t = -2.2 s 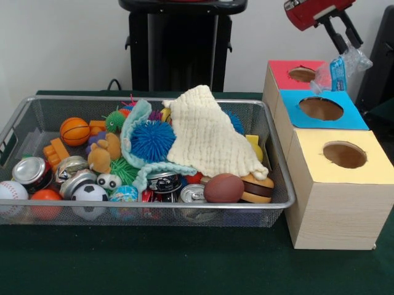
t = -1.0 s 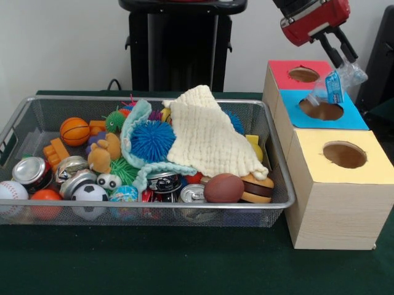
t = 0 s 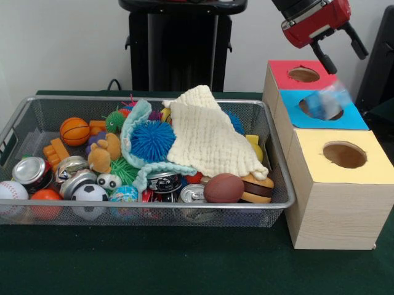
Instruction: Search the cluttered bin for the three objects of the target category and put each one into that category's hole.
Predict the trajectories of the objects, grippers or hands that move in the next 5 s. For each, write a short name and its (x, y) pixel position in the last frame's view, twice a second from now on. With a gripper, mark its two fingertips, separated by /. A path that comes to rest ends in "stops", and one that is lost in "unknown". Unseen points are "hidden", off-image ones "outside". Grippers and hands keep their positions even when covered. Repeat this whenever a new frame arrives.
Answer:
cream cloth: (209, 138) (209, 138) (209, 138) (209, 138) (209, 138) (209, 138) (209, 138) (208, 141) (203, 141) (200, 140) (187, 135)
mint green cloth: (145, 151) (145, 151) (145, 151) (145, 151) (145, 151) (145, 151) (145, 151) (144, 151) (143, 151) (140, 151) (128, 149)
blue spiky ball: (152, 141) (152, 141) (152, 141) (152, 141) (152, 141) (152, 141) (152, 141) (151, 142) (150, 143) (147, 143) (131, 144)
green googly-eyed spiky toy: (119, 174) (119, 174) (119, 174) (119, 174) (119, 174) (119, 174) (119, 174) (119, 174) (118, 174) (116, 174) (106, 175)
tan plush animal: (103, 152) (103, 152) (103, 152) (103, 152) (103, 152) (103, 152) (103, 152) (103, 152) (102, 152) (99, 152) (88, 149)
crushed silver can: (75, 176) (75, 176) (75, 176) (75, 176) (75, 176) (75, 176) (75, 176) (75, 176) (75, 176) (73, 176) (65, 177)
gripper: (356, 60)/(334, 72) (356, 59)/(334, 71) (348, 60)/(326, 71) (308, 68)/(287, 76) (276, 85)/(254, 92) (243, 108)/(221, 114) (218, 128)/(197, 132) (205, 142)/(185, 145) (199, 148)/(180, 151) (186, 153)/(186, 153) (165, 146)/(165, 146)

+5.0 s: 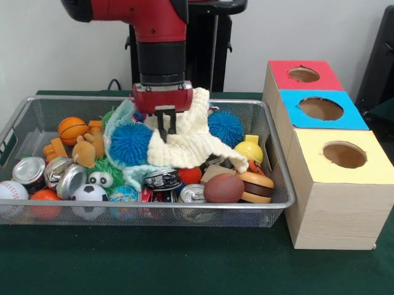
cream cloth: (187, 135) (125, 145) (94, 133) (88, 137) (86, 137) (80, 129) (73, 118) (81, 121) (94, 144) stops
mint green cloth: (128, 149) (99, 163) (102, 160) (103, 159) (103, 159) (106, 159) (109, 159) stops
blue spiky ball: (131, 144) hidden hidden hidden hidden hidden (106, 136) hidden hidden hidden hidden
crushed silver can: (65, 177) (59, 176) stops
gripper: (165, 146)/(165, 146) (101, 129)/(101, 129) (62, 118)/(62, 118) (62, 116)/(62, 116) (64, 116)/(64, 116) (42, 100)/(42, 100) (50, 82)/(50, 82) (69, 73)/(66, 74) (92, 72)/(65, 73) (143, 61)/(117, 66) (196, 62)/(171, 69)

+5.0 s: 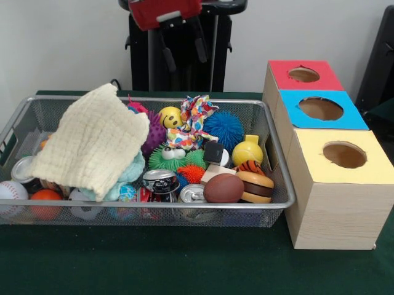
crumpled polka-dot paper: (198, 114) (198, 114) (198, 114) (198, 114) (198, 114) (198, 114) (193, 116) (183, 119) (176, 119) (161, 113) (138, 103)
yellow smiley ball: (171, 118) (171, 118) (171, 118) (171, 118) (171, 118) (171, 118) (171, 118) (161, 121) (154, 121) (144, 118) (147, 117)
small orange basketball: hidden hidden hidden hidden hidden hidden hidden (71, 130) (66, 130) (58, 129) (55, 129)
gripper: (196, 62)/(171, 69) (216, 64)/(192, 72) (201, 89)/(180, 95) (190, 95)/(169, 100) (188, 98)/(168, 103) (214, 109)/(195, 115) (216, 112)/(198, 117) (201, 119)/(184, 122) (193, 118)/(176, 121) (174, 113)/(157, 113) (151, 106)/(132, 104)

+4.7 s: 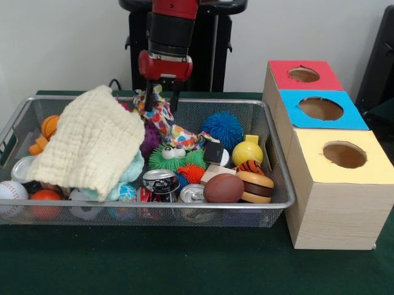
crumpled polka-dot paper: (154, 109) (128, 98) (116, 92) (120, 91) (121, 84) (117, 79) (108, 88) (131, 136) (151, 156) stops
yellow smiley ball: (141, 118) (151, 116) stops
gripper: (166, 110)/(149, 110) (134, 101)/(113, 98) (111, 94)/(111, 94) (115, 92)/(115, 92) (119, 83)/(119, 83) (115, 77)/(115, 77) (102, 79)/(102, 79) (117, 84)/(90, 80) (122, 88)/(95, 85) (150, 105)/(126, 104) (159, 117)/(138, 117)

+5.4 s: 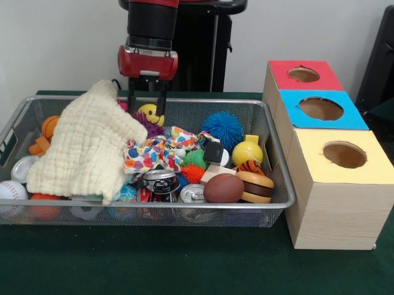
cream cloth: (86, 146) (83, 147) (80, 149) (78, 149) (77, 150) (73, 150) (67, 148) (68, 148) (74, 150) (106, 148) (152, 139)
mint green cloth: (110, 162) (109, 163) (107, 163) (107, 163) (107, 164) (106, 165) (105, 165) (105, 165) (114, 164) (146, 158) (194, 146)
crumpled polka-dot paper: (152, 156) (152, 156) (151, 155) (151, 155) (150, 155) (147, 152) (146, 150) (146, 149) (154, 152) (173, 172) (190, 190)
blue spiky ball: hidden hidden hidden hidden hidden hidden hidden hidden hidden (147, 146) (190, 137)
crushed silver can: hidden hidden hidden hidden hidden hidden (56, 176) (56, 176) (56, 176) (65, 178) (72, 179)
gripper: (153, 114)/(132, 113) (133, 111)/(112, 109) (119, 117)/(97, 113) (117, 120)/(95, 116) (113, 122)/(92, 118) (105, 134)/(84, 131) (106, 144)/(85, 142) (96, 148)/(96, 148) (112, 153)/(112, 153) (156, 138)/(156, 138) (226, 114)/(226, 114)

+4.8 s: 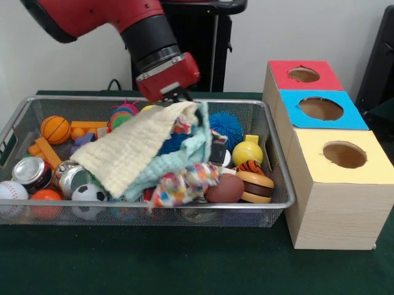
cream cloth: (132, 146) (172, 132) (174, 131) (172, 131) (170, 130) (166, 129) (165, 124) (167, 117) (171, 115) (169, 112) (160, 110)
mint green cloth: (172, 154) (216, 138) (219, 135) (216, 135) (215, 133) (212, 129) (209, 125) (214, 117) (221, 115) (221, 111) (212, 109)
crumpled polka-dot paper: (185, 185) (195, 196) (196, 197) (196, 197) (197, 225) (200, 265) stops
blue spiky ball: (172, 144) (208, 130) (209, 129) (206, 128) (204, 127) (201, 124) (198, 117) (201, 108) (205, 103) (202, 100) (189, 98)
gripper: (200, 125)/(200, 125) (236, 105)/(236, 105) (232, 104)/(232, 104) (228, 103)/(228, 103) (225, 102)/(225, 102) (217, 92)/(217, 92) (209, 81)/(209, 81) (211, 69)/(211, 69) (211, 64)/(211, 64) (202, 59)/(202, 59) (191, 53)/(191, 53)

